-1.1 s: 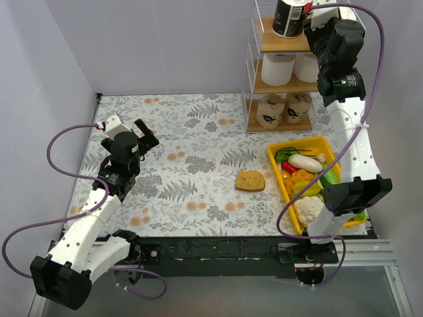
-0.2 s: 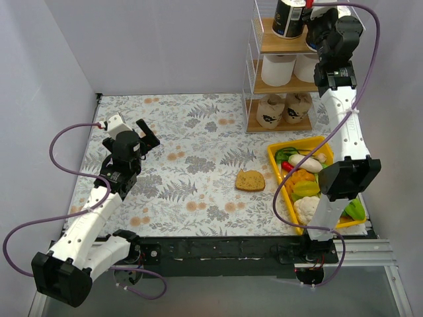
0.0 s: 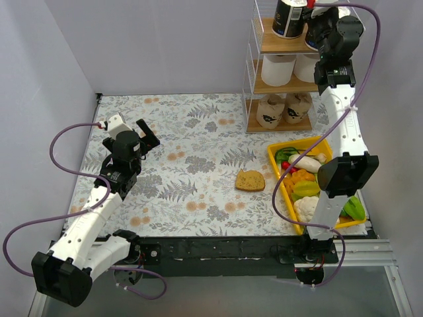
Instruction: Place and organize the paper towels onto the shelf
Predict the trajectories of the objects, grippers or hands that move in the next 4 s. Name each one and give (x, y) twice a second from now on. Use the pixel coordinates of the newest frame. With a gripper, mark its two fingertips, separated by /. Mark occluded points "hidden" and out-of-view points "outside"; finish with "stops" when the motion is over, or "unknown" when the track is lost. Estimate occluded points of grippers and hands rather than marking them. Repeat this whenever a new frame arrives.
black-wrapped paper towel roll: (325, 28) (326, 26) (326, 25) (325, 22) (323, 16) stops
robot's left gripper: (129, 143)/(151, 131) (129, 144)/(152, 132) (131, 144)/(153, 132) (131, 143)/(154, 132) (132, 143)/(154, 132) (145, 144)/(167, 137) (164, 139)/(184, 138) (170, 137)/(189, 140) (171, 137)/(189, 141)
robot's right gripper: (312, 2)/outside (309, 1)/outside (337, 1)/outside (336, 31)/(351, 29) (330, 31)/(344, 29) (334, 38)/(357, 36) (292, 111)/(315, 108) (276, 143)/(293, 144) (272, 143)/(288, 143)

